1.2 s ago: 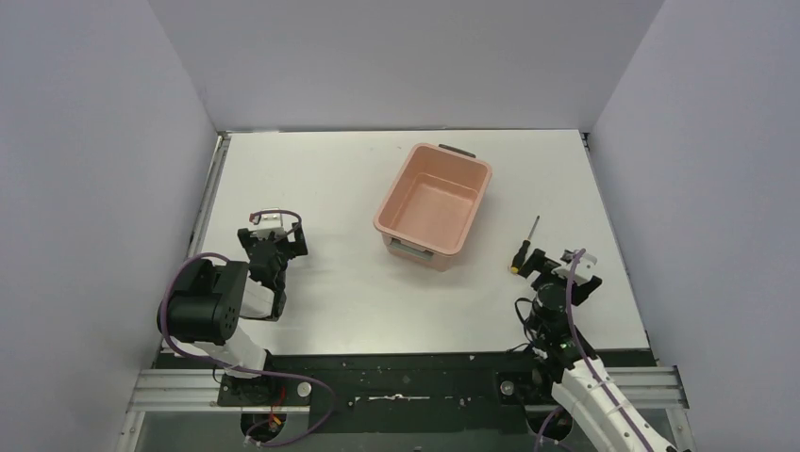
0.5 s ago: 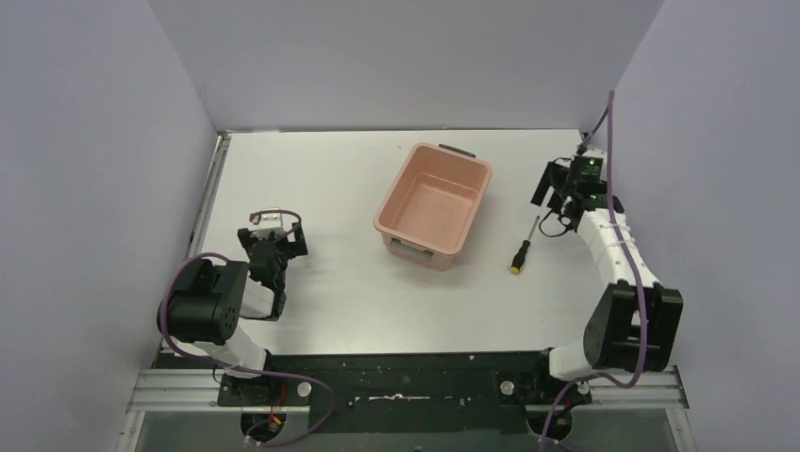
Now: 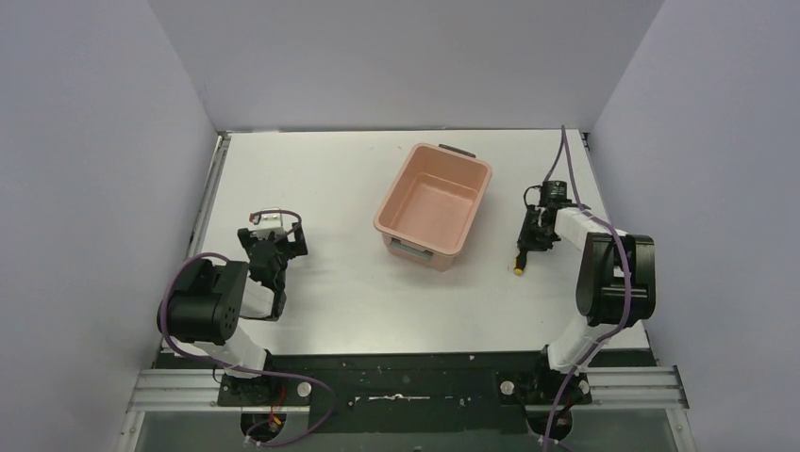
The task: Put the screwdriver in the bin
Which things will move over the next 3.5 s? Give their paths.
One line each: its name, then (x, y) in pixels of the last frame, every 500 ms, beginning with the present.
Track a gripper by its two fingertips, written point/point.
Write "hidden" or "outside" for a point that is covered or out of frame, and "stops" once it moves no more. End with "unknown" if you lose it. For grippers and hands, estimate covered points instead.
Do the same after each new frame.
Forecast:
black and yellow screwdriver: (525, 246) (525, 213) (491, 174) (431, 205) (430, 225) stops
right gripper: (521, 247)/(529, 250) (519, 212)/(527, 215) (486, 170)/(495, 173) (427, 203)/(437, 204) (422, 229)/(443, 229) (439, 202)/(492, 201) (480, 212)/(545, 214) (498, 234)/(561, 240)

